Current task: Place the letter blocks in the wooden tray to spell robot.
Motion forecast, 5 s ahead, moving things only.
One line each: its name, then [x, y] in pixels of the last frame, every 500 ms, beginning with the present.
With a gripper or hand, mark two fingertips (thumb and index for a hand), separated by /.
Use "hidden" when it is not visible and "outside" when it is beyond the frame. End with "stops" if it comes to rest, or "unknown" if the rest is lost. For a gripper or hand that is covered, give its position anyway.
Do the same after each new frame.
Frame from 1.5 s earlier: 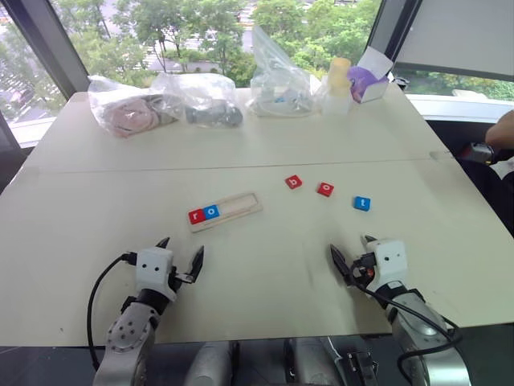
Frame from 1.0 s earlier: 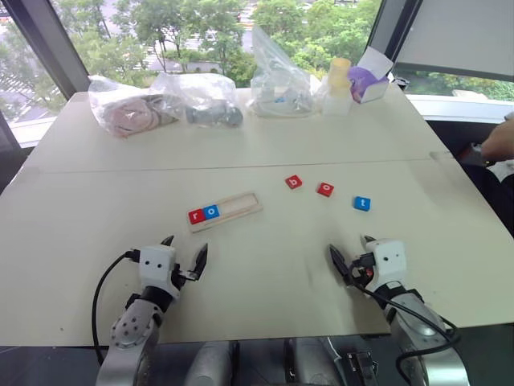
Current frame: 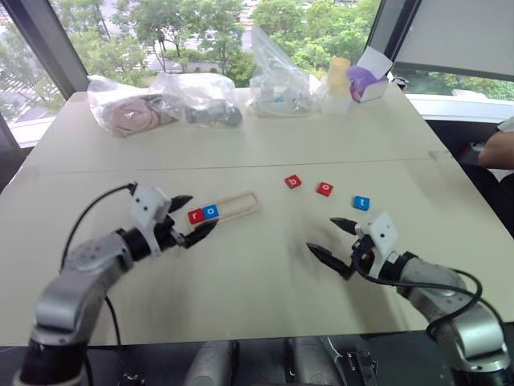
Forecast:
wooden tray: [224, 211] [224, 211] [224, 211] [224, 211] [226, 210] [228, 209] [233, 215] [265, 239] [280, 254] [284, 263] [283, 265]
red letter r block: [195, 216] [195, 216] [195, 216] [195, 216] [198, 214] [201, 213] [206, 217] [235, 236] [248, 250] [251, 260] [250, 263]
blue letter o block: [210, 211] [210, 211] [210, 211] [210, 211] [213, 210] [215, 210] [221, 215] [251, 235] [264, 251] [268, 260] [267, 262]
left gripper: [193, 197]/[218, 220] [190, 200]/[208, 225] [187, 203]/[198, 230] [189, 208]/[197, 236] [191, 203]/[200, 230] [195, 204]/[203, 229] [202, 208]/[208, 234] [233, 225]/[234, 253] [246, 237]/[246, 269] [247, 247]/[250, 280] [246, 249]/[249, 283]
right gripper: [329, 219]/[306, 243] [329, 214]/[305, 240] [328, 210]/[304, 237] [328, 209]/[304, 236] [328, 211]/[304, 239] [330, 211]/[305, 239] [330, 210]/[306, 238] [330, 207]/[305, 235] stops

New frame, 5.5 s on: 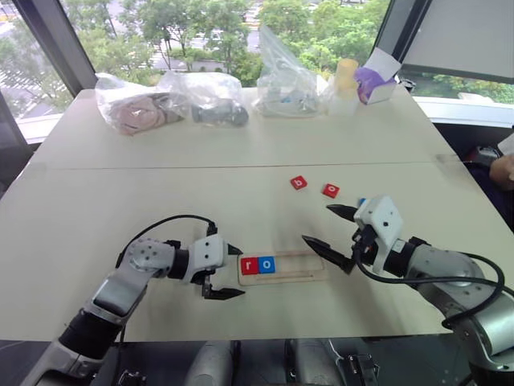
red letter b block: [299, 183] [292, 181] [294, 183] [305, 184] [316, 185] [344, 213] [361, 249] [364, 252] stops
smartphone: hidden [508, 130] [511, 125] [505, 135] [500, 144] [498, 153] [496, 147] [492, 126] [492, 117] [492, 112] [495, 116]
left gripper: [243, 253]/[246, 292] [215, 253]/[218, 291] [202, 216]/[213, 248] [206, 213]/[218, 244] [209, 210]/[223, 240] [215, 209]/[229, 240] [224, 207]/[233, 241] [227, 210]/[234, 246] [234, 218]/[238, 258] stops
right gripper: [326, 206]/[301, 236] [314, 191]/[290, 219] [296, 170]/[270, 188] [308, 175]/[288, 190] [320, 179]/[306, 191] [347, 207]/[336, 213] [365, 242]/[353, 249] [370, 233]/[357, 253] [355, 225]/[353, 260] [356, 237]/[356, 270] [359, 241]/[358, 259]
human hand on the left: outside [509, 125]/[500, 139] outside outside outside [500, 138]/[481, 158] [496, 135]/[478, 151] [494, 119]/[473, 135] [503, 102]/[470, 118] [501, 97]/[470, 109] [496, 111]/[477, 112]

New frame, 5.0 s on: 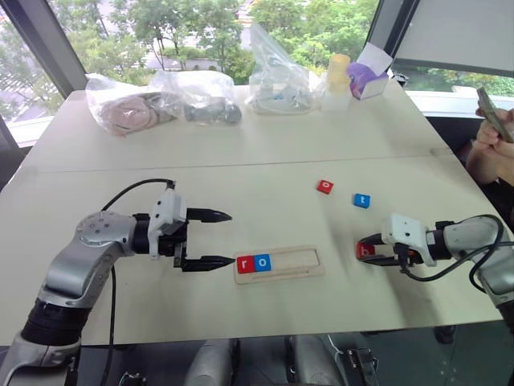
red letter b block: [365, 250] [308, 257] [286, 257] [281, 259] [279, 260] [279, 262] [277, 261] stops
red letter o block: [325, 187] [328, 187] [326, 187] [325, 187] [325, 187] [325, 187] [323, 186] [324, 186] [338, 209] [365, 249] [357, 250]
left gripper: [232, 218]/[235, 260] [232, 216]/[235, 257] [228, 228]/[230, 271] [226, 230]/[229, 273] [226, 230]/[228, 272] [226, 229]/[228, 272] [227, 226]/[229, 268] [226, 225]/[230, 267] [228, 223]/[232, 265] [231, 222]/[234, 264] [236, 223]/[238, 267]
right gripper: [359, 241]/[358, 259] [300, 248]/[301, 268] [278, 247]/[279, 266] [273, 249]/[275, 268] [295, 203]/[286, 227] [324, 159]/[301, 183] [330, 170]/[309, 190] [330, 179]/[315, 191] [343, 202]/[331, 212] [369, 240]/[357, 251] [358, 240]/[345, 250]

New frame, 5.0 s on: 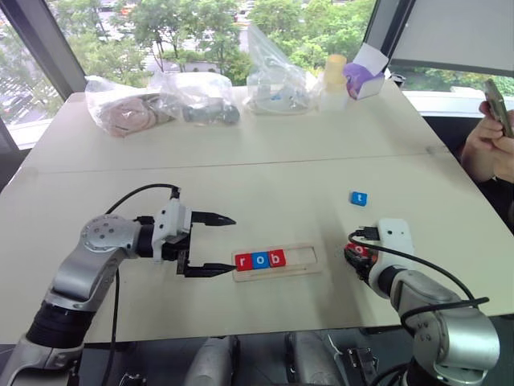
red letter o block: [357, 250] [361, 254] [362, 254] [362, 254] [346, 255] [309, 255] [300, 255] stops
right gripper: [358, 240]/[345, 250] [362, 218]/[346, 252] [369, 234]/[369, 269] [361, 241]/[363, 271] [345, 245]/[346, 264] [308, 244]/[311, 264] [301, 244]/[303, 265] [297, 238]/[302, 277] [311, 211]/[308, 247] [311, 213]/[308, 248] [315, 220]/[312, 255]

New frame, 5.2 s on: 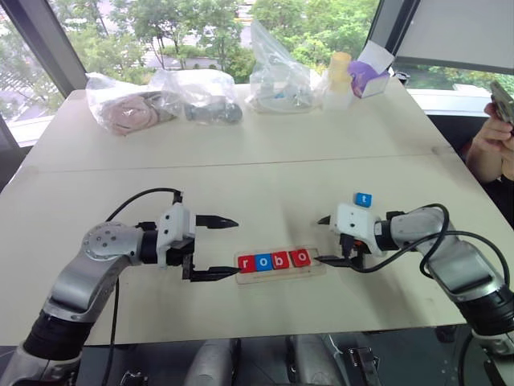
blue letter t block: [364, 200] [364, 200] [365, 201] [364, 201] [363, 200] hidden hidden [362, 201] [361, 202] [359, 203] [361, 229]
right gripper: [317, 223]/[313, 258] [313, 223]/[310, 259] [336, 192]/[324, 225] [359, 175]/[335, 196] [369, 179]/[340, 191] [371, 178]/[341, 190] [361, 175]/[329, 186] [368, 181]/[340, 193] [370, 193]/[345, 205] [366, 198]/[349, 207] [365, 223]/[354, 232]

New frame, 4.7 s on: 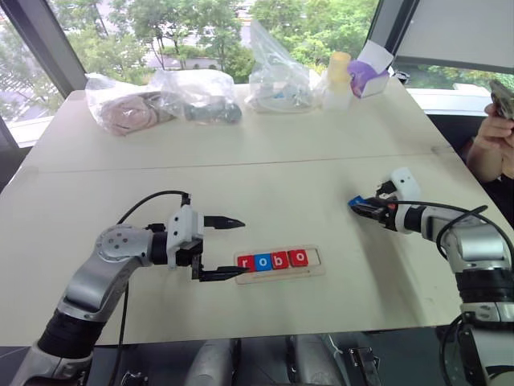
blue letter t block: [357, 203] [364, 247] [365, 256] [365, 257] [365, 257] [348, 255] [328, 254] [323, 257] [318, 259] [314, 259] [313, 259]
right gripper: [364, 199]/[351, 207] [365, 238]/[355, 248] [381, 238]/[363, 255] [373, 234]/[370, 268] [364, 238]/[368, 274] [346, 241]/[349, 269] [327, 244]/[328, 263] [323, 247]/[323, 267] [318, 249]/[318, 269] [314, 245]/[315, 271] [311, 241]/[313, 275]
human hand on the left: [508, 111]/[486, 108] [512, 117]/[497, 113] outside outside outside outside outside outside outside outside outside

